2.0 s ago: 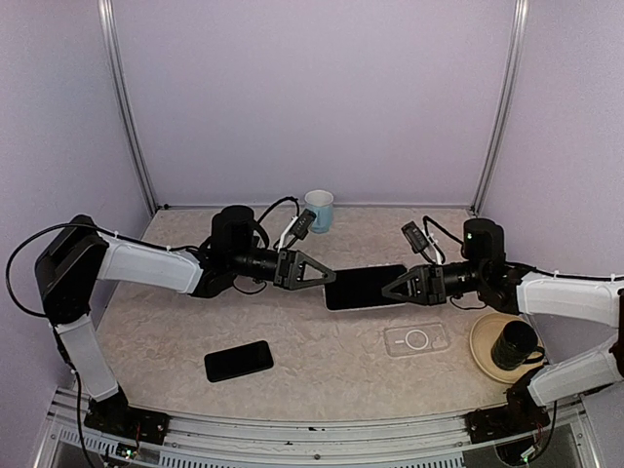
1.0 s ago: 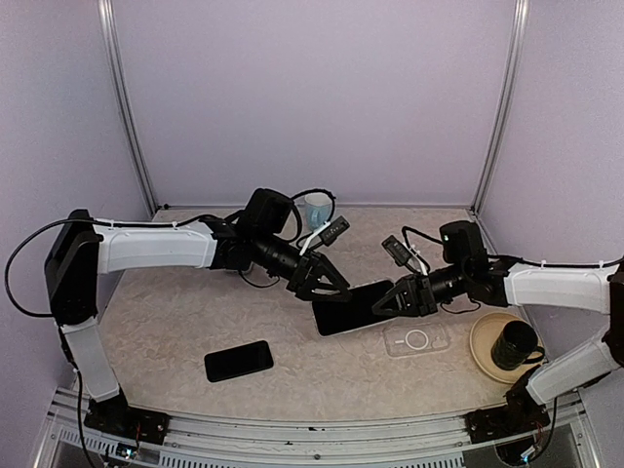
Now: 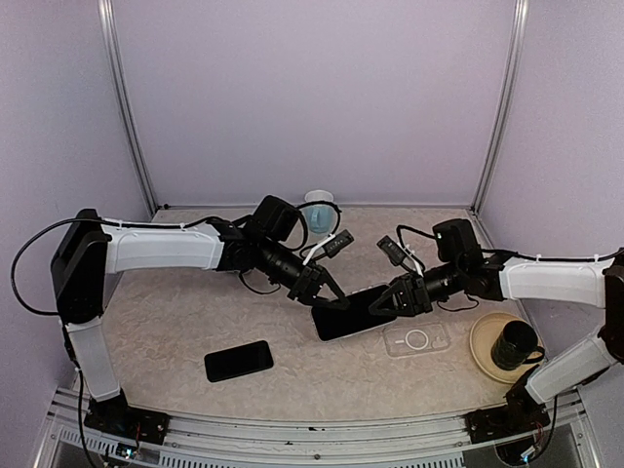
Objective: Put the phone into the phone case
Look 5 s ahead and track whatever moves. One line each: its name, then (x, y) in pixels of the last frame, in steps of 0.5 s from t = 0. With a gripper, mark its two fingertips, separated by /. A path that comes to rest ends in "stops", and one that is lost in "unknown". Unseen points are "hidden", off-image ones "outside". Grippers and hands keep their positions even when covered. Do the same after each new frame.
black phone in clear case: (354, 312) (353, 302) (350, 284) (344, 275) (339, 267) (338, 264) (333, 265) (332, 263) (330, 262) stops
robot's left gripper: (347, 305)/(347, 306) (345, 296)/(345, 296) (338, 280)/(340, 279) (331, 271)/(333, 269) (330, 266)/(331, 264) (328, 265)/(328, 263) (324, 267)/(324, 265) (321, 263)/(322, 261) (320, 264)/(321, 262) stops
robot's right gripper: (370, 311)/(369, 308) (384, 279)/(386, 276) (389, 273)/(395, 273) (386, 271)/(392, 274) (372, 269)/(376, 274) (356, 266)/(359, 270) (349, 266)/(351, 269) (344, 265)/(346, 269) (340, 264)/(341, 268) (337, 262)/(338, 266) (335, 261)/(335, 262)

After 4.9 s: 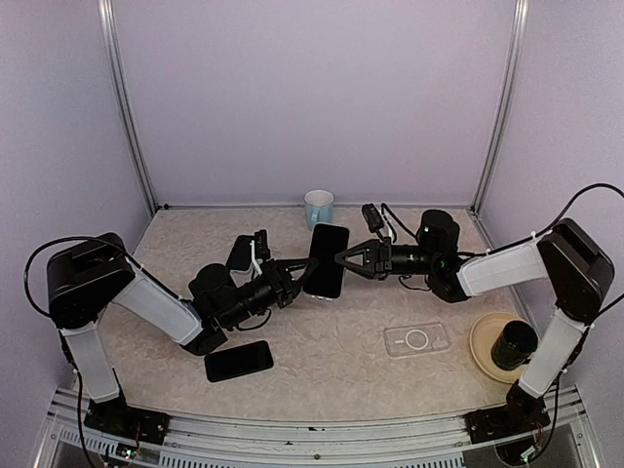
black phone in clear case: (327, 260) (322, 266) (313, 252) (308, 246) (313, 251) (317, 255) (317, 257) (318, 263) stops
robot's left gripper: (317, 264)/(317, 262) (310, 270)/(311, 255) (260, 249)/(270, 230) (231, 261)/(251, 242) (225, 267)/(245, 248) (226, 269)/(246, 250) (228, 271)/(248, 252) (231, 273)/(251, 254) (231, 273)/(251, 254) (232, 275)/(251, 256) (235, 278)/(255, 259)
robot's right gripper: (335, 260)/(335, 261) (330, 265)/(331, 266) (323, 247)/(324, 248) (315, 238)/(316, 239) (322, 250)/(323, 251) (325, 252)/(326, 254) (325, 254)/(327, 256) (326, 259)/(329, 263) (324, 259)/(329, 265) (326, 255)/(334, 263) (336, 255)/(350, 262)

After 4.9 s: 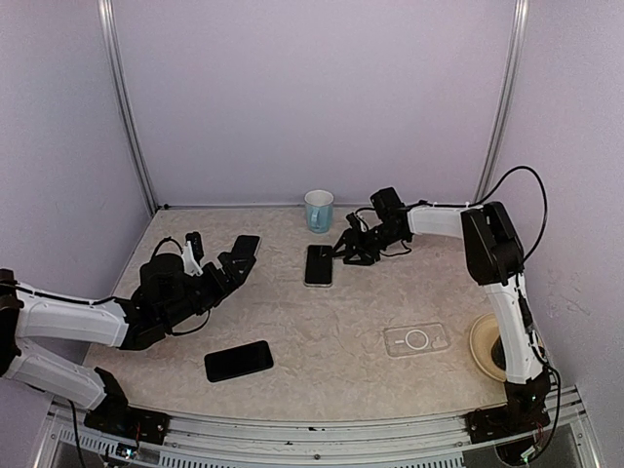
clear phone case with white ring: (416, 339) (416, 339) (416, 339) (416, 339) (416, 339) (416, 339) (411, 334) (400, 324) (389, 312) (382, 307) (381, 308)
robot's left gripper: (233, 277)/(253, 258) (243, 277)/(265, 262) (250, 273)/(272, 261) (270, 264)/(295, 260) (289, 284)/(318, 287) (287, 285)/(316, 289) (287, 285)/(316, 289) (287, 285)/(317, 289) (284, 282)/(314, 285) (266, 281)/(298, 279) (235, 297)/(269, 291)
robot's right gripper: (334, 254)/(347, 262) (359, 247)/(387, 252) (393, 241)/(425, 243) (416, 286)/(445, 287) (426, 319)/(451, 321) (430, 328)/(453, 330) (435, 331)/(439, 331) (431, 326)/(432, 326) (415, 302)/(416, 302) (409, 298)/(410, 298) (399, 295)/(416, 292)

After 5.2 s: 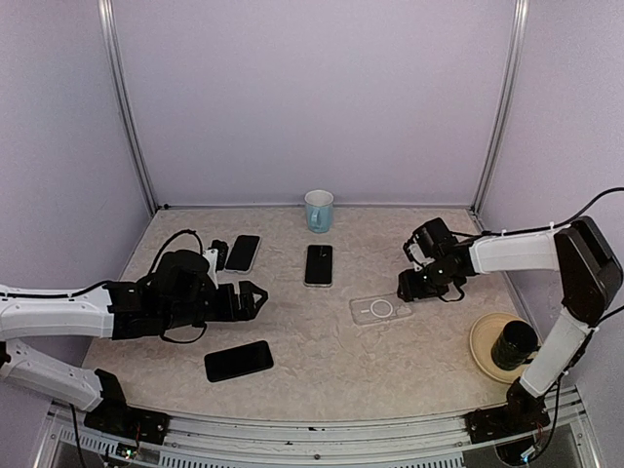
bare black phone: (239, 361) (239, 361) (239, 361) (239, 361) (241, 360) (251, 356) (263, 353) (275, 351) (287, 348) (298, 346) (308, 344)
robot's left gripper: (231, 297)/(266, 295) (208, 328)/(246, 322) (194, 364)/(230, 348) (196, 371)/(230, 353) (207, 371)/(240, 352) (218, 366)/(251, 347) (228, 362)/(262, 346) (241, 361)/(276, 348) (252, 359)/(288, 350) (265, 360)/(301, 353) (276, 362)/(312, 359)
robot's right gripper: (398, 294)/(418, 291) (384, 289)/(412, 282) (356, 295)/(384, 285) (341, 301)/(368, 291) (339, 298)/(366, 288) (339, 300)/(366, 290) (339, 300)/(366, 290) (340, 300)/(367, 289) (344, 300)/(371, 288) (362, 290)/(390, 280) (372, 288)/(400, 279)

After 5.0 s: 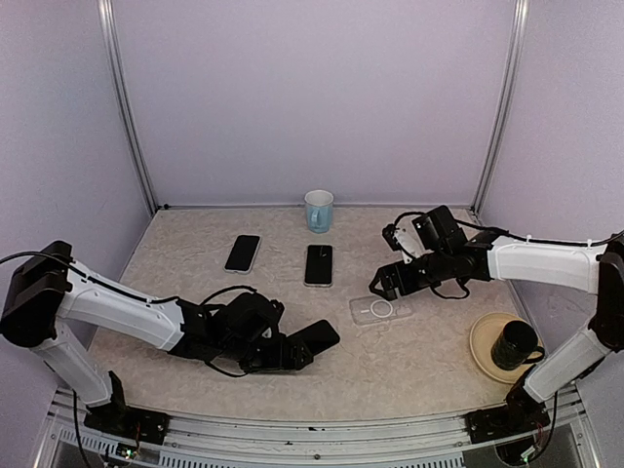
robot's left gripper: (275, 362)/(312, 359) (267, 342)/(304, 349) (271, 315)/(303, 339) (280, 324)/(306, 352) (287, 330)/(310, 358) (296, 329)/(316, 355) (300, 333)/(317, 356) (300, 333)/(317, 355) (297, 333)/(314, 356) (295, 330)/(313, 353) (300, 324)/(318, 348)
robot's right gripper: (372, 288)/(399, 279) (374, 288)/(402, 279) (376, 286)/(406, 275) (376, 290)/(406, 279) (377, 296)/(406, 285) (376, 294)/(406, 284) (376, 294)/(406, 283) (369, 297)/(397, 288) (357, 302)/(382, 298) (342, 317)/(366, 315) (335, 317)/(356, 317)

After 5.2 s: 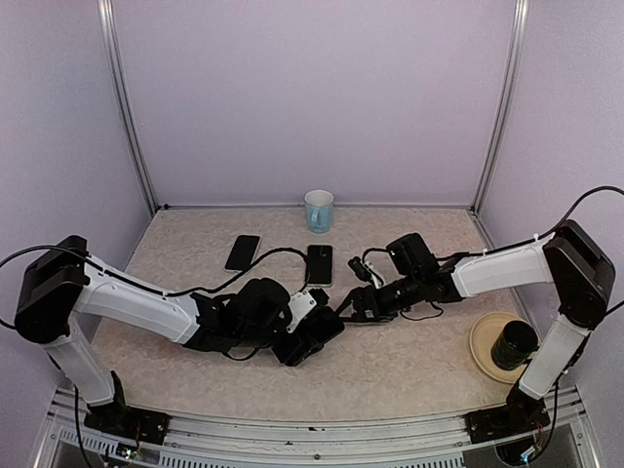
bare black phone: (312, 336) (316, 338) (317, 336) (316, 336) (326, 322) (347, 299) (368, 279) (380, 262) stops
robot's left gripper: (302, 322)/(320, 346) (307, 324)/(324, 349) (309, 321)/(326, 347) (308, 320)/(325, 347) (299, 295)/(327, 330) (276, 255)/(314, 276) (292, 255)/(322, 265) (316, 274)/(338, 282) (325, 274)/(341, 280) (330, 274)/(344, 279) (335, 278)/(346, 283)
robot's right gripper: (334, 318)/(353, 319) (327, 322)/(338, 324) (325, 325)/(330, 327) (326, 326)/(327, 327) (334, 318)/(335, 318) (361, 284)/(362, 284) (387, 273)/(388, 273) (399, 256)/(400, 255) (396, 259)/(397, 258) stops

